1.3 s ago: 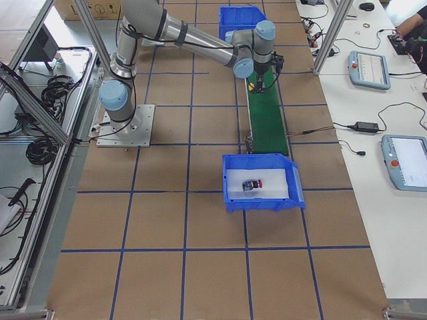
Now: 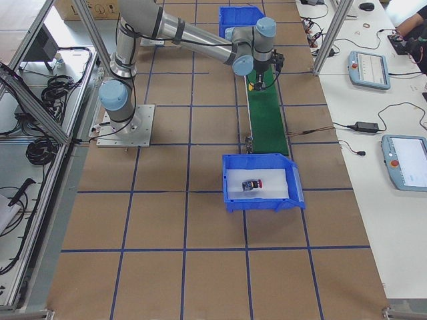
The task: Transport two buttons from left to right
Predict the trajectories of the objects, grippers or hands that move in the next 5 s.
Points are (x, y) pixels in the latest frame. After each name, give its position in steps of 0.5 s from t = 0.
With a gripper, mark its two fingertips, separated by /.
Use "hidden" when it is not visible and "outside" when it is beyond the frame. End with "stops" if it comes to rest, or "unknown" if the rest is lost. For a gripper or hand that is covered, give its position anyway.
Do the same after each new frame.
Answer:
yellow-capped push button: (256, 86) (262, 117) (268, 148) (273, 168) (276, 173) (278, 176) stops
robot gripper: (259, 89)/(258, 85) (265, 120)/(264, 115) (271, 151)/(271, 146) (276, 171)/(276, 166) (280, 176)/(279, 171) (281, 180)/(280, 174) (279, 180)/(279, 175) (279, 183)/(278, 175) (280, 185)/(278, 174) (278, 183)/(276, 170) (268, 161)/(266, 148)

